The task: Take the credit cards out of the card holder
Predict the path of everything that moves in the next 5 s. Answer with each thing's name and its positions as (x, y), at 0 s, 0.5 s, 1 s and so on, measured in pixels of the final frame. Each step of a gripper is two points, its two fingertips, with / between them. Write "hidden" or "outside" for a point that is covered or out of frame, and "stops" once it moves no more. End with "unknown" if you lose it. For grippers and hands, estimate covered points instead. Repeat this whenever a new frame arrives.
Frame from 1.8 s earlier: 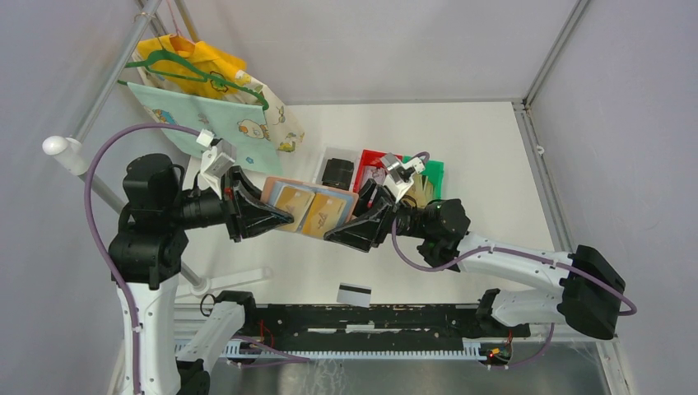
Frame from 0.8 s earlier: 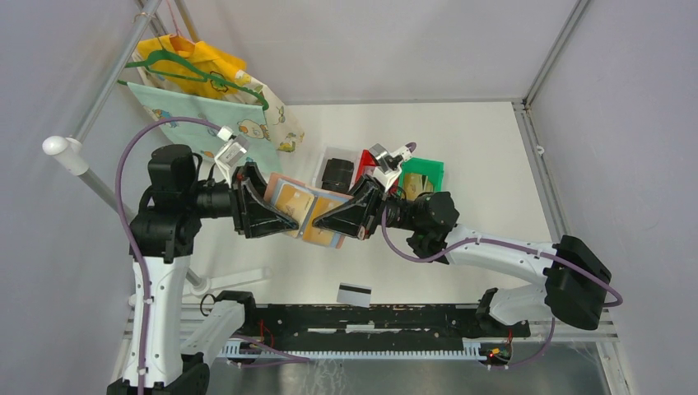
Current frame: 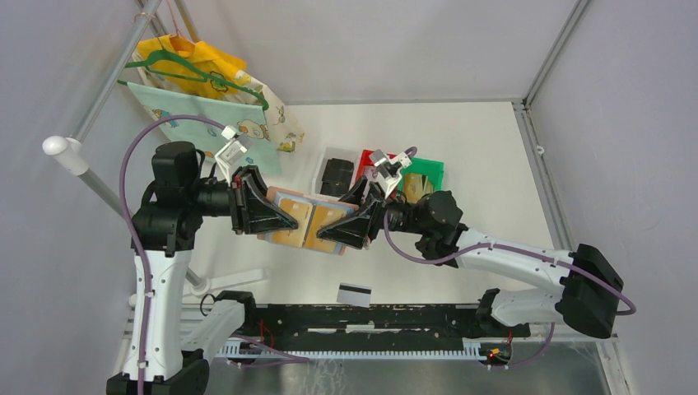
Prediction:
pink card holder: (306, 220) (305, 212) (303, 210) (300, 210) (297, 209) (294, 207) (297, 210) (299, 211) (298, 209) (299, 211) (302, 214)
gold credit card: (325, 229) (322, 217) (321, 215) (319, 214) (316, 213) (312, 211) (315, 216) (316, 217) (315, 213) (318, 215) (323, 221)
robot's left gripper: (299, 219)/(298, 222) (299, 210)/(299, 213) (298, 207)/(299, 210) (298, 208)/(299, 211) (297, 211)/(298, 214) (293, 205)/(295, 208) (297, 211)/(298, 214) (296, 211)/(298, 213) (294, 207)/(296, 210) (296, 210)/(298, 215) (300, 214)/(300, 217)
robot's right gripper: (317, 231)/(314, 217) (351, 195)/(352, 181) (321, 218)/(319, 208) (309, 220)/(306, 212) (302, 215)/(301, 213) (297, 208)/(297, 208) (309, 213)/(309, 213) (308, 209)/(308, 205) (299, 203)/(300, 202) (303, 204)/(303, 204) (315, 211)/(315, 211)

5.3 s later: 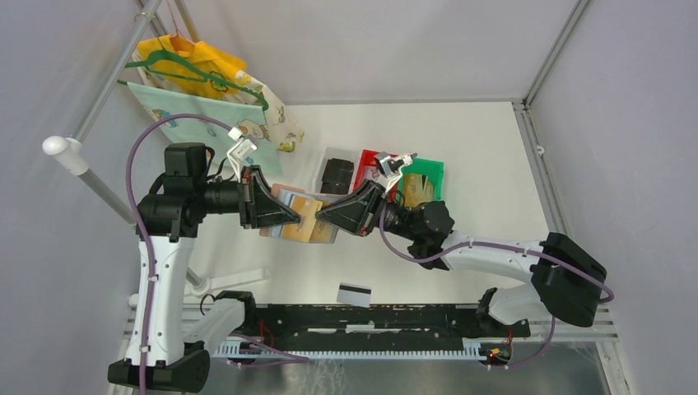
pink card holder: (302, 214) (301, 213) (303, 213) (303, 212) (302, 212) (302, 212) (302, 210) (301, 197) (297, 171) (299, 166) (298, 174)
gold credit card: (301, 219) (300, 218) (358, 195) (404, 183) (422, 190) (420, 191) (418, 193) (418, 192) hidden (418, 192) (418, 192)
gold credit card: (324, 222) (323, 220) (322, 220) (321, 219) (320, 218) (320, 218) (320, 215) (320, 200) (317, 170) (319, 165) (317, 171)
robot's left gripper: (300, 215)/(300, 217) (300, 214)/(300, 216) (300, 213)/(300, 215) (299, 211)/(300, 213) (298, 212)/(298, 214) (297, 212)/(298, 214) (297, 211)/(298, 213) (296, 197)/(296, 199) (293, 170)/(294, 171) (294, 165)/(295, 166) (295, 171)/(296, 172)
robot's right gripper: (317, 212)/(316, 211) (309, 214)/(308, 213) (353, 199)/(353, 199) (416, 180)/(416, 180) (425, 182)/(425, 182) (420, 181)/(420, 181) (413, 171)/(428, 172) (397, 148)/(420, 143) (358, 197)/(361, 187) (323, 204)/(321, 195) (323, 177)/(320, 174)

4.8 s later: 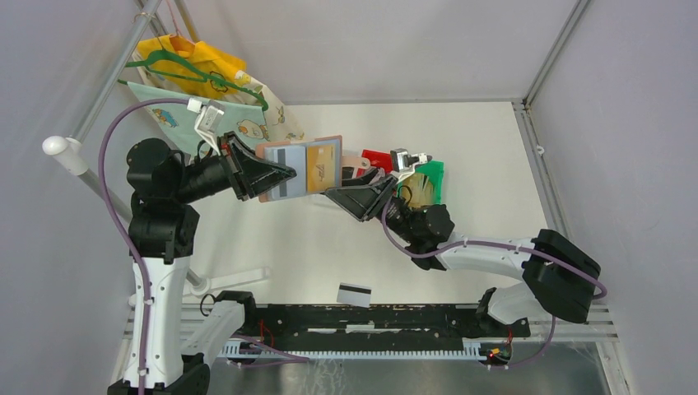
pink card holder: (299, 169) (297, 180) (296, 203) (296, 230) (291, 237) (298, 217) (300, 218) (297, 212) (303, 216) (310, 228) (313, 231)
gold credit card: (321, 168) (312, 176) (305, 196) (303, 222) (297, 227) (299, 204) (300, 205) (289, 200) (290, 211) (297, 224) (301, 228)
robot's left gripper: (294, 168)/(295, 170) (291, 167)/(300, 181) (282, 175)/(296, 200) (291, 205)/(296, 222) (296, 225)/(296, 225) (296, 200)/(296, 200) (297, 197)/(297, 197) (297, 198)/(300, 205) (293, 197)/(297, 206) (292, 205)/(296, 217) (295, 227)/(295, 231)
robot's right gripper: (326, 191)/(320, 184) (319, 175)/(319, 175) (309, 200)/(309, 200) (307, 220)/(307, 220) (301, 226)/(301, 212) (325, 223)/(321, 206) (313, 205)/(313, 205) (296, 201)/(296, 201) (301, 204)/(301, 204) (308, 217)/(308, 217) (309, 220)/(309, 220)

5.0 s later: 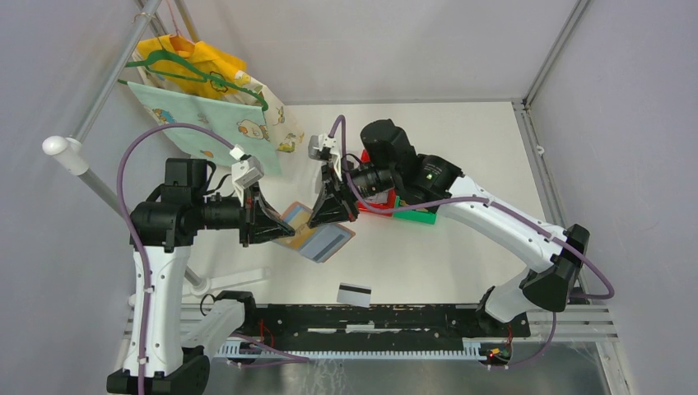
pink card holder: (313, 231) (313, 212) (312, 194) (313, 187) (311, 190) (311, 190) (310, 187) (312, 193) (311, 206) (310, 218) (309, 230)
gold credit card: (301, 228) (303, 209) (301, 193) (302, 187) (302, 191) (317, 190) (343, 184) (370, 180) (388, 185) (406, 191) (418, 194)
robot's left gripper: (295, 229)/(295, 230) (298, 218)/(298, 218) (297, 187)/(297, 187) (299, 189)/(299, 189) (299, 192)/(299, 192) (301, 195)/(301, 195) (299, 190)/(299, 190) (297, 201)/(297, 201) (297, 219)/(297, 219) (296, 222)/(296, 222) (296, 230)/(296, 230)
robot's right gripper: (309, 221)/(309, 221) (311, 211)/(311, 192) (332, 199)/(331, 183) (317, 207)/(314, 196) (313, 200)/(310, 195) (316, 200)/(316, 200) (330, 197)/(330, 197) (386, 175)/(386, 175) (417, 186)/(417, 186) (411, 187)/(429, 186) (353, 204)/(362, 177)

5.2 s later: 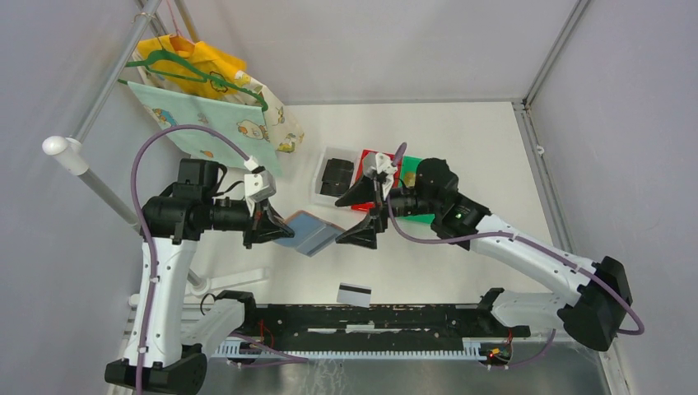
pink card holder: (309, 232) (304, 237) (298, 222) (307, 235) (317, 255) (318, 251) (323, 245) stops
robot's left gripper: (295, 231)/(295, 231) (289, 234)/(290, 234) (289, 231)/(293, 258) (290, 240)/(294, 259) (282, 247)/(284, 260) (293, 243)/(295, 250) (294, 242)/(297, 255) (270, 205)/(290, 226) (253, 199)/(277, 205) (248, 189)/(273, 191) (248, 190)/(275, 191)
robot's right gripper: (337, 236)/(336, 203) (320, 237)/(320, 235) (309, 218)/(309, 217) (315, 225)/(315, 225) (327, 253)/(328, 253) (325, 262)/(337, 248) (354, 245)/(373, 223) (460, 206)/(493, 215) (505, 205)/(533, 225) (491, 197)/(522, 209) (478, 191)/(511, 196)

